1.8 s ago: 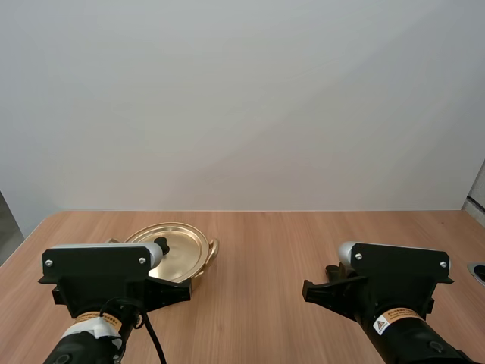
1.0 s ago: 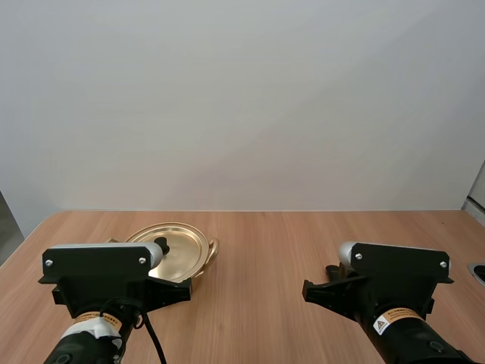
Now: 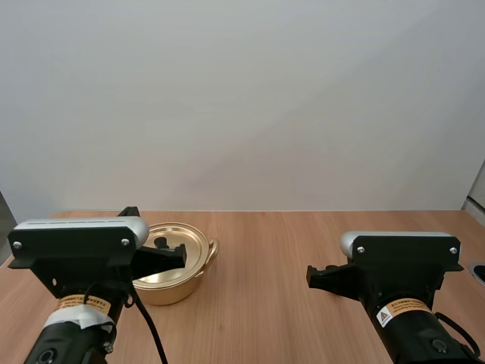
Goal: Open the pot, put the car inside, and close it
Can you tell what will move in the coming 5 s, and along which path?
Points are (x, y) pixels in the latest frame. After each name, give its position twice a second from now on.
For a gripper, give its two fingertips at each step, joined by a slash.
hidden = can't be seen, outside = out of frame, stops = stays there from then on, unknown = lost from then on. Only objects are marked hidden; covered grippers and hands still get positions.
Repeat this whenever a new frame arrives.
robot's left gripper: (131, 208)/(131, 208) (72, 97)/(72, 97) (117, 138)/(117, 138) (154, 150)/(154, 150) (146, 150)/(146, 150) (158, 180)/(158, 180) (147, 176)/(169, 185) (152, 212)/(181, 226) (147, 233)/(175, 248) (149, 243)/(177, 257) (150, 234)/(177, 248)
robot's right gripper: (354, 240)/(354, 240) (368, 183)/(368, 183) (451, 52)/(451, 52) (406, 78)/(406, 78) (356, 172)/(356, 172) (342, 233)/(342, 233) stops

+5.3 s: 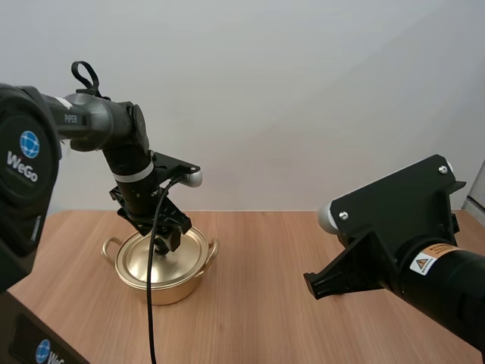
gold pot lid with black knob: (162, 256) (162, 256) (162, 256) (161, 252) (161, 132) hidden hidden hidden hidden hidden hidden
robot's left gripper: (150, 233)/(177, 248) (152, 240)/(178, 253) (158, 242)/(172, 249) (159, 239)/(170, 245) (156, 135)/(169, 141) outside outside outside outside outside outside
robot's right gripper: (342, 233)/(342, 233) (342, 233)/(342, 233) (342, 233)/(342, 233) (342, 233)/(342, 233) (342, 233)/(342, 233) (342, 235)/(342, 235) (361, 216)/(361, 216) (350, 193)/(350, 193) (343, 246)/(343, 246) (339, 251)/(341, 250) (327, 258)/(352, 248)

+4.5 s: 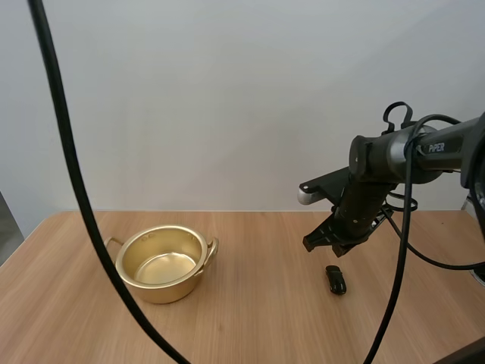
black toy car: (336, 280) (336, 280) (336, 280) (336, 280) (336, 280) (335, 273) (331, 239) (314, 207) (247, 184) (191, 212) (169, 245)
robot's right gripper: (339, 251)/(341, 250) (327, 258)/(352, 248) (320, 257)/(351, 248) (323, 274)/(352, 264) (323, 283)/(352, 274) (328, 281)/(344, 275) (327, 265)/(342, 260) (311, 197)/(326, 191) (238, 177)/(252, 170) (164, 235)/(176, 222) (153, 255)/(161, 240)

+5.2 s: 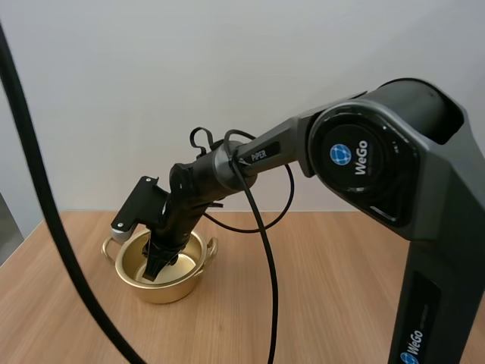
black toy car: (164, 254) (167, 260) (167, 260) (167, 263) (167, 263) (167, 263) (163, 267) stops
robot's right gripper: (155, 261)/(163, 246) (158, 268)/(165, 253) (158, 267)/(165, 252) (158, 271)/(166, 256) (158, 271)/(165, 256) (158, 270)/(165, 255) (156, 273)/(167, 253) (160, 254)/(167, 241) (181, 186)/(181, 186) (292, 109)/(292, 109) (361, 133)/(361, 133)

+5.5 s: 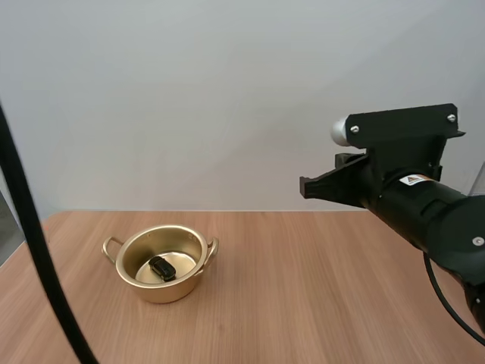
robot's left gripper: outside outside outside outside outside outside outside outside outside outside (115, 43)/(140, 47)
robot's right gripper: (342, 160)/(342, 160) (347, 169)/(347, 169) (345, 160)/(345, 160) (340, 188)/(340, 188) (318, 254)/(318, 254) (318, 254)/(318, 254) (323, 259)/(323, 259) (340, 265)/(340, 265) (341, 269)/(341, 269) (334, 268)/(334, 268) (334, 268)/(334, 268)

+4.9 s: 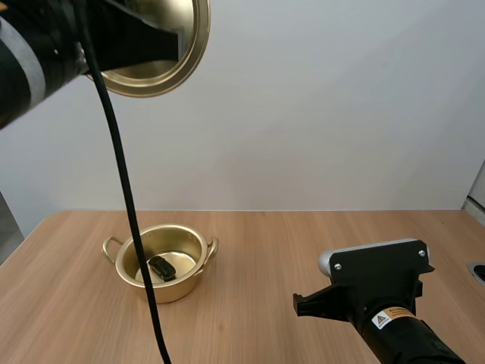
gold pot lid with black knob: (139, 25) (154, 136) (159, 183) (161, 213) (162, 239) (160, 249) (157, 250) (157, 249) (159, 254) stops
robot's left gripper: (103, 6)/(130, 10) (138, 144)/(157, 149) (161, 187)/(176, 192) (160, 206)/(173, 211) (158, 228)/(171, 233) (156, 240)/(168, 246) (154, 237)/(166, 243) (155, 240)/(167, 245) (157, 240)/(169, 245) (154, 242)/(172, 250) (155, 208)/(175, 215)

